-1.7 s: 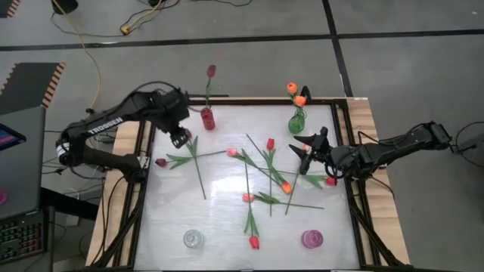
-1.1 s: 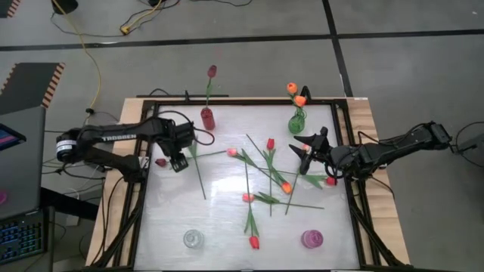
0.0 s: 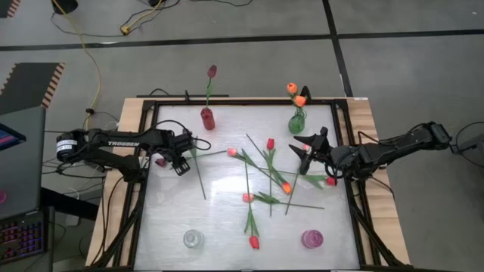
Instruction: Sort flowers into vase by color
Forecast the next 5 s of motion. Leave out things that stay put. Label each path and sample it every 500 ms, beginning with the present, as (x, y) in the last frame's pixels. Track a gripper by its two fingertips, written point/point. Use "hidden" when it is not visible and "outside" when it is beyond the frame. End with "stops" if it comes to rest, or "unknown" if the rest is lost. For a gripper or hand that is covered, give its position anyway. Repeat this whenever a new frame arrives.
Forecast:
dark red tulip: (187, 159) (187, 158) (190, 161) (204, 164) (222, 162) (228, 164) (229, 166) (229, 168) (230, 167) (231, 159) (233, 147)
robot's left gripper: (177, 157)/(181, 162) (179, 161)/(181, 163) (182, 169)/(182, 169) (202, 171)/(202, 171) (224, 166)/(224, 166) (227, 170)/(227, 170) (228, 173)/(228, 173) (228, 173)/(228, 173) (230, 165)/(230, 167) (227, 141)/(227, 146) (211, 117)/(211, 124)
robot's right gripper: (289, 145)/(294, 137) (289, 145)/(294, 137) (289, 145)/(294, 137) (281, 151)/(284, 141) (264, 156)/(266, 146) (241, 161)/(241, 153) (231, 160)/(231, 155) (232, 158)/(232, 157) (234, 159)/(234, 159) (234, 159)/(234, 159) (229, 146)/(229, 145)

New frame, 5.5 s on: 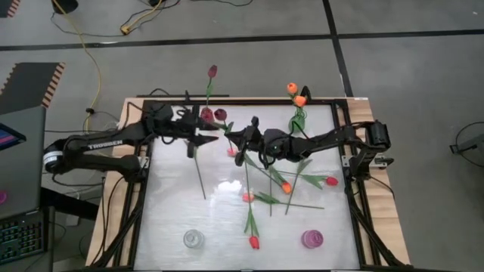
dark red tulip: (228, 131) (228, 131) (228, 130) (227, 128) (221, 122) (211, 109) (202, 95) (197, 88) (198, 98) (199, 105) (199, 105)
robot's left gripper: (219, 130)/(219, 138) (228, 126)/(229, 134) (228, 125)/(229, 132) (230, 130)/(230, 130) (225, 122)/(225, 122) (201, 96)/(201, 96) (196, 89)/(196, 89) (200, 91)/(201, 92) (199, 92)/(203, 97) (186, 100)/(191, 107) (186, 117)/(190, 124)
robot's right gripper: (225, 134)/(225, 133) (224, 135)/(225, 134) (224, 135)/(225, 134) (224, 135)/(225, 133) (224, 140)/(228, 131) (239, 144)/(242, 134) (241, 150)/(244, 141) (241, 150)/(244, 141) (242, 150)/(245, 141) (258, 155)/(261, 147) (279, 170)/(283, 162)

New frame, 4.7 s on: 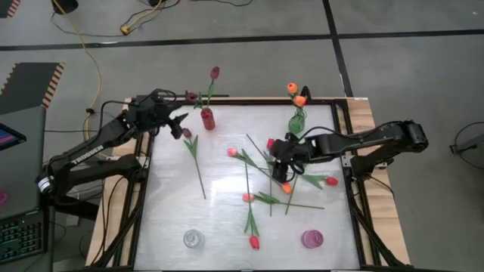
red tulip: (305, 178) (305, 178) (305, 178) (305, 178) (305, 176) (288, 170) (260, 167) (241, 166) (237, 165) stops
robot's left gripper: (182, 107)/(188, 114) (187, 118)/(191, 125) (187, 118)/(191, 125) (187, 118)/(191, 125) (187, 118)/(191, 125) (192, 128)/(194, 135) (196, 147)/(196, 151) (209, 153)/(210, 155) (227, 155)/(229, 155) (235, 155)/(236, 154) (236, 153)/(236, 153)
robot's right gripper: (268, 163)/(271, 154) (283, 174)/(286, 166) (286, 176)/(289, 168) (289, 174)/(290, 170) (289, 171)/(289, 170) (273, 171)/(273, 170) (252, 181)/(251, 180) (235, 181)/(234, 181) (231, 181)/(230, 181) stops

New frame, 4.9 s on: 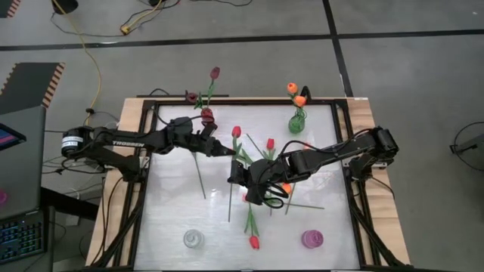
red tulip: (235, 165) (236, 162) (221, 160) (205, 157) (191, 159) (183, 181) (180, 197) (184, 208) (189, 218) stops
robot's left gripper: (236, 153)/(236, 153) (236, 153)/(236, 153) (235, 152)/(235, 152) (218, 146)/(218, 146) (189, 160)/(189, 160) (178, 188)/(178, 188) (180, 203)/(180, 203) (183, 213)/(182, 214) (187, 210)/(181, 218) (188, 209)/(181, 219) (185, 199)/(180, 208)
robot's right gripper: (229, 181)/(228, 181) (230, 181)/(229, 181) (231, 182)/(227, 177) (240, 166)/(238, 158) (246, 147)/(248, 139) (246, 145)/(248, 138) (246, 146)/(248, 139) (246, 147)/(248, 140) (246, 157)/(247, 150) (250, 176)/(247, 169) (255, 193)/(252, 186)

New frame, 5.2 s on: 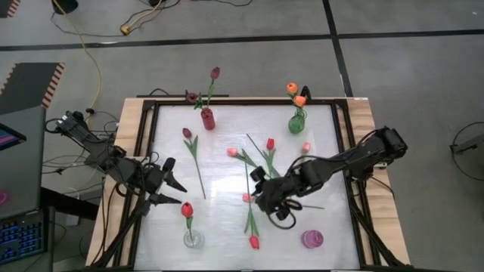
red tulip: (251, 215) (251, 215) (252, 212) (239, 204) (226, 197) (216, 186) (209, 170) (205, 156) (203, 154) stops
robot's left gripper: (187, 193)/(182, 203) (187, 192)/(183, 202) (187, 192)/(183, 202) (187, 192)/(183, 202) (189, 187)/(185, 196) (190, 166)/(190, 176) (183, 156)/(183, 167) (177, 150)/(178, 161) (188, 147)/(190, 158) (191, 145)/(193, 156) (198, 147)/(199, 153)
robot's right gripper: (256, 202)/(252, 195) (254, 214)/(248, 211) (253, 211)/(248, 209) (249, 210)/(248, 210) (232, 202)/(232, 201) (215, 178)/(215, 177) (207, 171)/(206, 170) (196, 150)/(196, 149) stops

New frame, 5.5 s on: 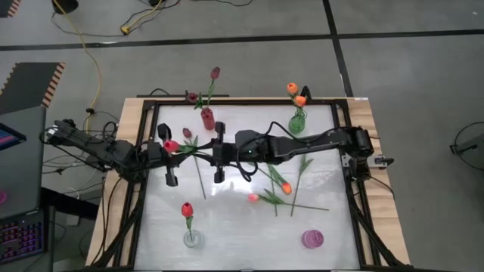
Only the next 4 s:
red tulip: (199, 154) (181, 150) (166, 162) (168, 180) (170, 197) (171, 203) (172, 210) (172, 217) (175, 224)
robot's left gripper: (197, 148)/(197, 149) (184, 146)/(184, 146) (174, 167)/(174, 167) (181, 183)/(181, 183) (176, 199)/(176, 199) (177, 204)/(177, 204) (177, 211)/(176, 211) (176, 212)/(175, 216) (171, 219)/(167, 230)
robot's right gripper: (194, 153)/(194, 148) (213, 152)/(214, 143) (225, 158)/(226, 149) stops

